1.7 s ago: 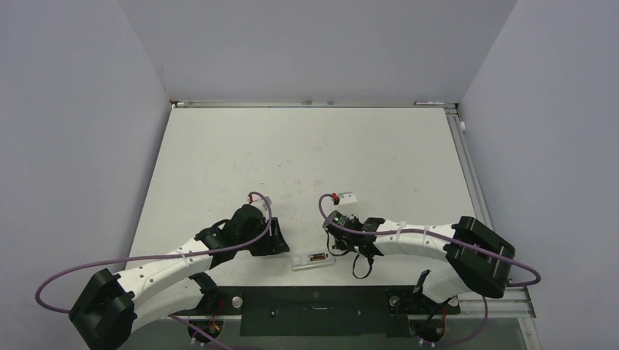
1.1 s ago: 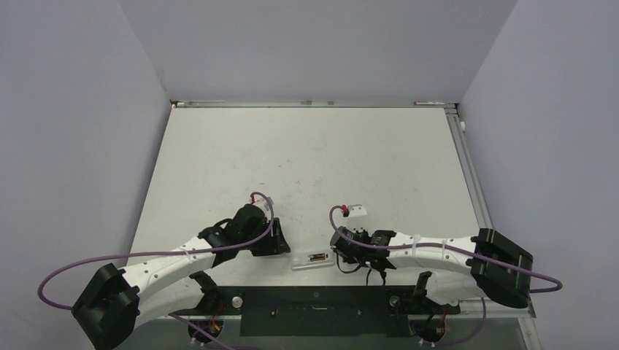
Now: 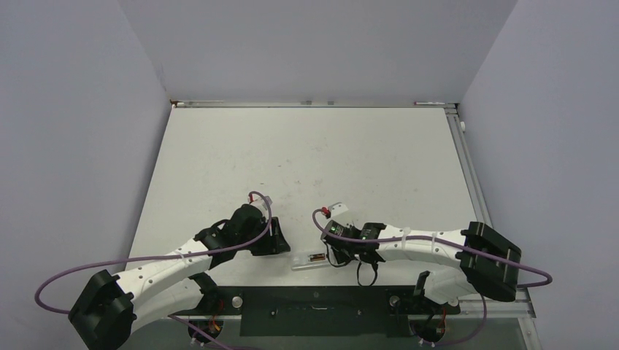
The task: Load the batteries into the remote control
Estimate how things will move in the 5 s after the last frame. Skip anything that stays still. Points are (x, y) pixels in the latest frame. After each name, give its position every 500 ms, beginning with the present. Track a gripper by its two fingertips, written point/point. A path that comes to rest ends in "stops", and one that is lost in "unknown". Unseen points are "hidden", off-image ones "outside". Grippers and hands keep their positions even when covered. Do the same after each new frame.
right gripper: (334, 257)/(339, 262) (332, 255)/(338, 259) (333, 251)/(339, 255) (332, 256)/(338, 260) (335, 257)/(340, 261) (336, 259)/(342, 263) (333, 256)/(339, 260) (330, 254)/(337, 257) (324, 255)/(328, 259) (317, 255)/(319, 261) (315, 257)/(317, 262)

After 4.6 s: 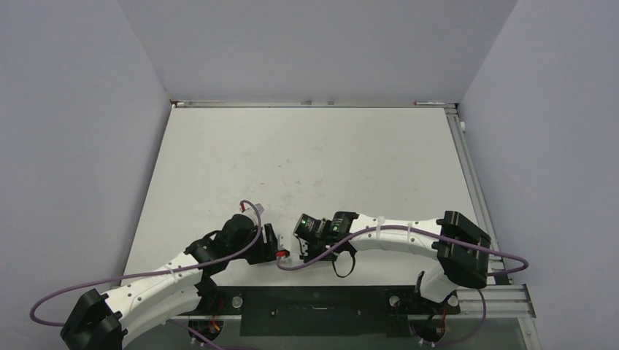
left gripper: (288, 256)/(285, 251) (288, 258)/(285, 253) (287, 260)/(284, 254) (288, 259)/(285, 254) (290, 258)/(287, 254) (294, 260)/(291, 256) (298, 264)/(296, 259) stops

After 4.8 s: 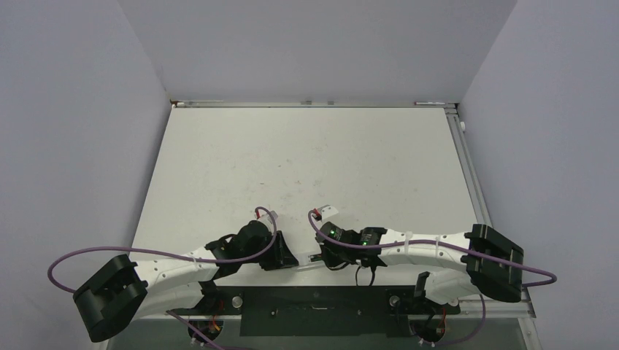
left gripper: (299, 265)/(297, 260) (299, 265)/(297, 260) (299, 265)/(297, 260) (299, 265)/(297, 260) (299, 266)/(297, 260) (304, 272)/(299, 264) (310, 270)/(305, 263) (311, 263)/(307, 257) (308, 257)/(305, 251) stops
right gripper: (324, 260)/(328, 266) (321, 261)/(325, 267) (311, 263)/(314, 270) (310, 263)/(314, 270) (316, 255)/(321, 261) (345, 245)/(351, 249) (357, 245)/(364, 247) (361, 248)/(368, 250) stops

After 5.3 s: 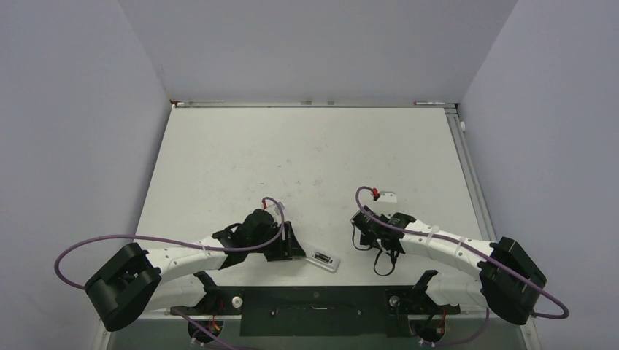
right gripper: (361, 243)/(368, 246) (367, 236)/(373, 239) (365, 235)/(372, 238) (365, 235)/(372, 237) (365, 234)/(372, 236) (363, 234)/(369, 237) (361, 234)/(368, 237) (360, 233)/(365, 236) (358, 235)/(363, 238) (349, 242)/(353, 245) (331, 241)/(335, 245)

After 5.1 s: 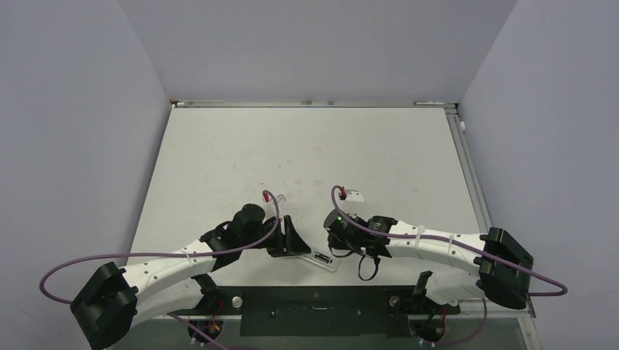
white battery cover: hidden (320, 236) (312, 236) (307, 235) (304, 235) (304, 235) (306, 236) (308, 239) (306, 246) (305, 252) (302, 256)
left gripper: (311, 252)/(309, 248) (312, 253)/(310, 249) (312, 252)/(310, 248) (311, 251)/(309, 247) (310, 250)/(308, 246) (309, 249)/(308, 246) (309, 250)/(308, 247) (309, 254)/(308, 250) (306, 260)/(305, 257) (304, 267)/(303, 263) (302, 271)/(301, 267)
right gripper: (329, 241)/(333, 245) (317, 238)/(320, 242) (308, 237)/(312, 242) (304, 237)/(308, 242) (302, 237)/(306, 242) (301, 237)/(305, 242) (304, 237)/(308, 242) (307, 239)/(311, 244) (307, 242)/(311, 249) (307, 245)/(310, 253) (306, 247)/(308, 256)

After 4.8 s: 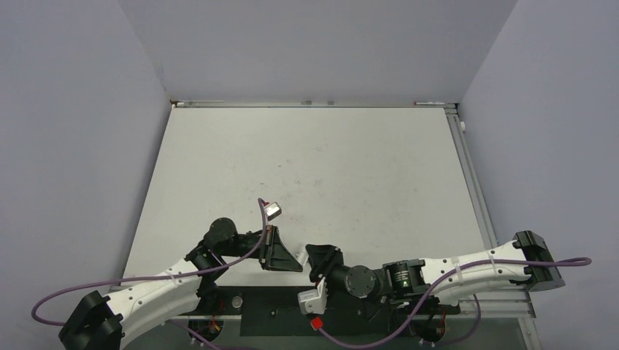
left gripper: (303, 271)/(302, 267) (302, 272)/(301, 268) (302, 271)/(301, 267) (302, 271)/(301, 267) (302, 271)/(302, 267) (303, 269)/(303, 265) (303, 269)/(302, 264) (296, 267)/(294, 262) (290, 264)/(288, 259) (284, 264)/(281, 258) (282, 265)/(279, 259)
right gripper: (307, 247)/(309, 255) (304, 248)/(307, 256) (307, 248)/(309, 256) (309, 248)/(311, 255) (309, 249)/(311, 256) (310, 249)/(311, 257) (313, 244)/(311, 255) (312, 232)/(308, 244) (318, 245)/(310, 253) (317, 252)/(309, 259) (317, 253)/(308, 261)

